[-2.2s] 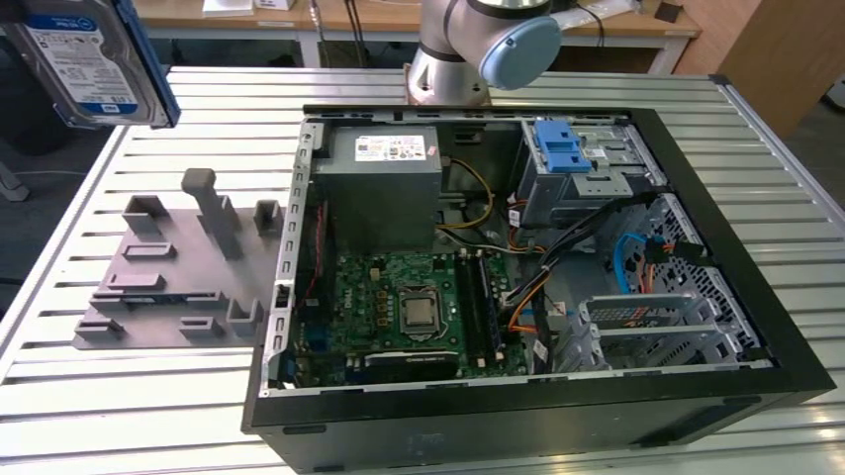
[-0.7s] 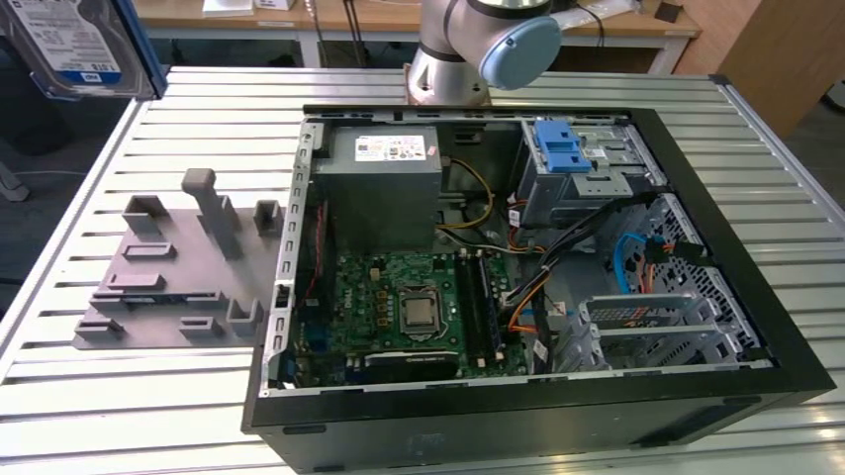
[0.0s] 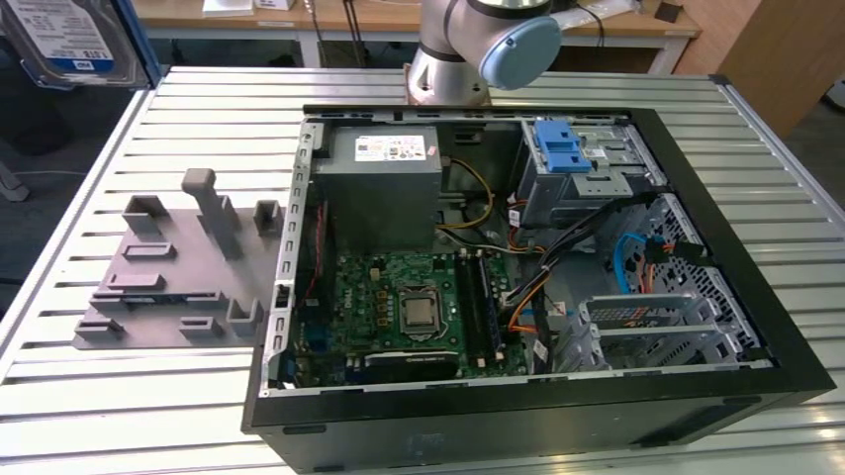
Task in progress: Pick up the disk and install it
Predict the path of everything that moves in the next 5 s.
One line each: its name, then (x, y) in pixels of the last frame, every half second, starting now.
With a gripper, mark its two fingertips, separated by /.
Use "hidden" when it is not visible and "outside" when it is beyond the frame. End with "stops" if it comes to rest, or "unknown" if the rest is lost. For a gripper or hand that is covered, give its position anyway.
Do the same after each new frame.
hard disk in blue caddy: (62, 22) (58, 25) (55, 30) (52, 38) (50, 46) (48, 54) (62, 56) (72, 57) (81, 58) (82, 62) (90, 65)
gripper: outside outside outside outside outside outside outside outside outside outside (10, 1)/outside

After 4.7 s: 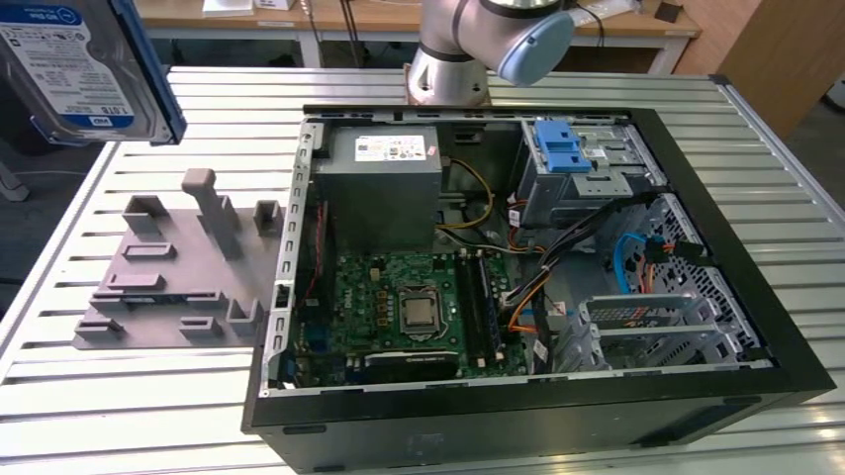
hard disk in blue caddy: (83, 63) (94, 67) (108, 69) (135, 70) (152, 71) (164, 74) (175, 81) (186, 88) (202, 92) (219, 95) (236, 97)
gripper: outside (16, 2)/outside (42, 4)/(22, 22) (72, 5)/(54, 24) (92, 6)/(75, 25) (104, 11)/(88, 30) (112, 20)/(97, 39) (129, 27)/(115, 47) (154, 31)/(141, 51) (180, 33)/(169, 53) (192, 39)/(181, 60)

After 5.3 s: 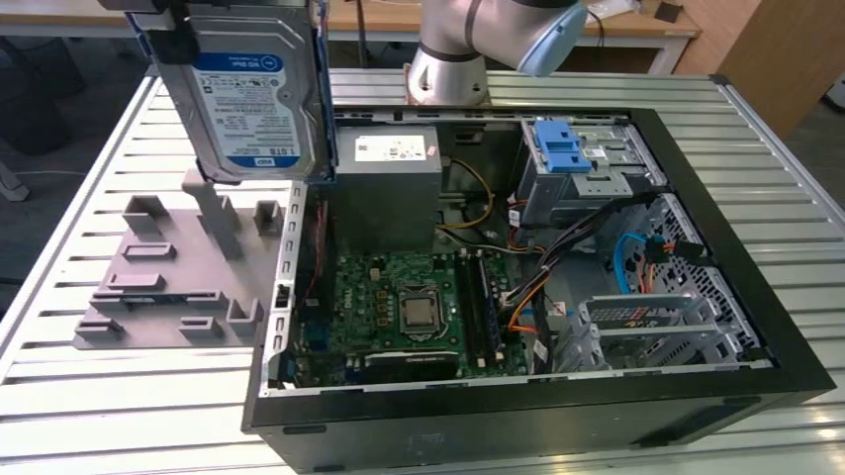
hard disk in blue caddy: (246, 99) (263, 100) (282, 101) (304, 101) (327, 102) (349, 102) (371, 102) (382, 102) (391, 102) (399, 103) (408, 103)
gripper: (198, 43)/(188, 64) (220, 45)/(211, 67) (235, 48)/(226, 69) (259, 51)/(252, 73) (282, 55)/(277, 76) (308, 56)/(304, 77) (327, 56)/(324, 78) (338, 57)/(337, 78) (347, 57)/(346, 79) (355, 58)/(355, 79) (363, 58)/(363, 79)

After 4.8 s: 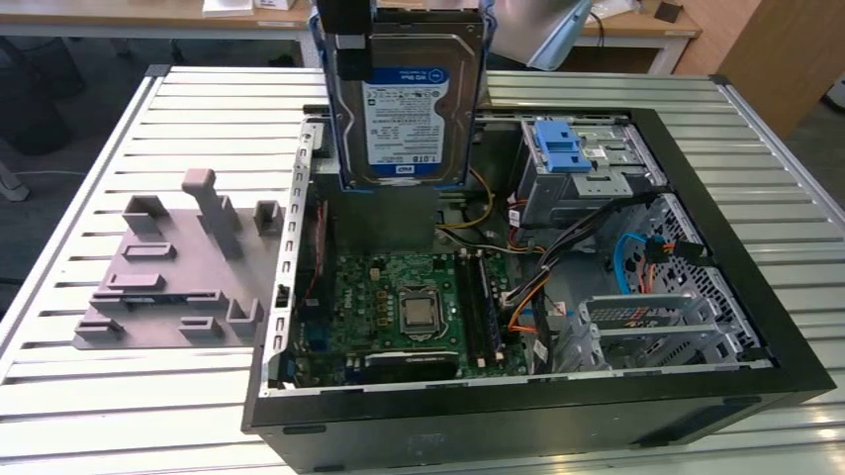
hard disk in blue caddy: (404, 103) (415, 104) (430, 106) (447, 107) (461, 108) (470, 109) (478, 111) (485, 113) (486, 119) (488, 125) (490, 131)
gripper: (360, 58)/(360, 79) (368, 59)/(368, 80) (387, 60)/(388, 81) (406, 61)/(407, 82) (418, 62)/(421, 83) (428, 63)/(431, 84) (437, 65)/(441, 86) (441, 66)/(445, 87) (443, 69)/(447, 90) (444, 72)/(448, 94) (445, 76)/(449, 99)

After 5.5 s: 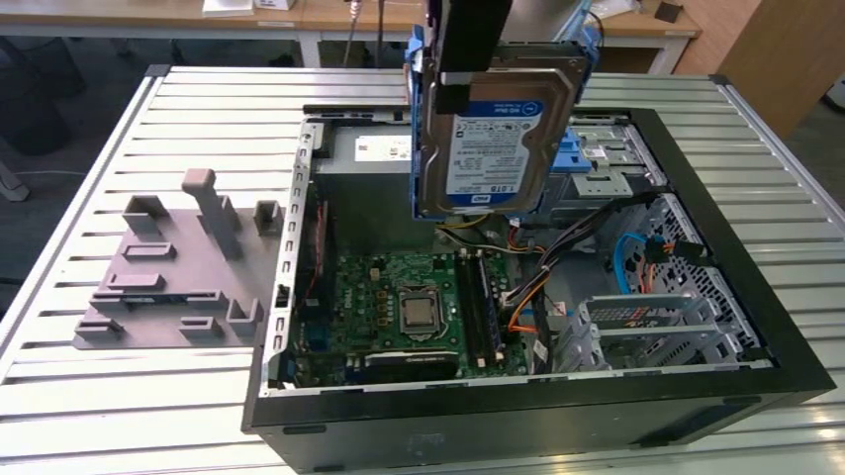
hard disk in blue caddy: (491, 137) (494, 144) (498, 153) (503, 165) (515, 172) (523, 176) (528, 179) (531, 180) (534, 182) (537, 183) (542, 184)
gripper: (446, 86)/(451, 110) (449, 95)/(453, 119) (453, 102)/(458, 127) (458, 114)/(463, 140) (474, 122)/(480, 148) (481, 127)/(487, 153) (482, 130)/(488, 157) (482, 134)/(489, 161) (483, 134)/(490, 162) (489, 135)/(497, 162) (499, 135)/(507, 162)

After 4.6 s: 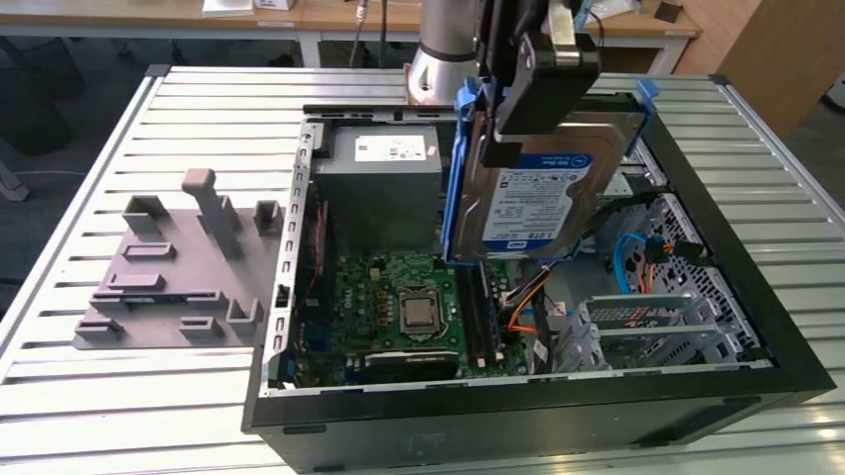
hard disk in blue caddy: (537, 183) (543, 184) (549, 187) (555, 197) (563, 203) (571, 207) (575, 210) (587, 212) (598, 213) (601, 215) (610, 219)
gripper: (492, 135)/(499, 162) (500, 135)/(508, 162) (503, 138)/(511, 165) (507, 147)/(515, 176) (519, 153)/(528, 182) (525, 158)/(534, 187) (529, 162)/(538, 191) (543, 163)/(553, 192) (553, 163)/(564, 192) (557, 166)/(568, 195) (568, 169)/(580, 199)

